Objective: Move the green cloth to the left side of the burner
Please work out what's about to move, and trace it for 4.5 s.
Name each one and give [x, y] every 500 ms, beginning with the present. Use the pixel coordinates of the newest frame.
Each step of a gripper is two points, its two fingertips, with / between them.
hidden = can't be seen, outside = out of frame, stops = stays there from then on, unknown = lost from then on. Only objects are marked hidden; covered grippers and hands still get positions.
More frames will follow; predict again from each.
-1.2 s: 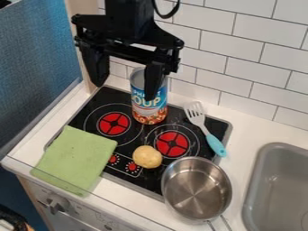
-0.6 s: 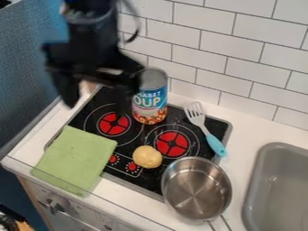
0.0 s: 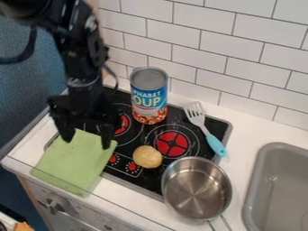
green cloth: [74, 160] [74, 159] [74, 158] [77, 148] [83, 131] [88, 121] [90, 118] stops
black robot gripper: [68, 142]/[106, 149] [55, 157]/[89, 162] [53, 161]/[85, 165] [56, 152]/[86, 155] [63, 136]/[92, 138] [68, 126]/[97, 128] [69, 120]/[99, 122] [65, 106]/[96, 107] [63, 93]/[97, 95] [83, 92]/[121, 98]

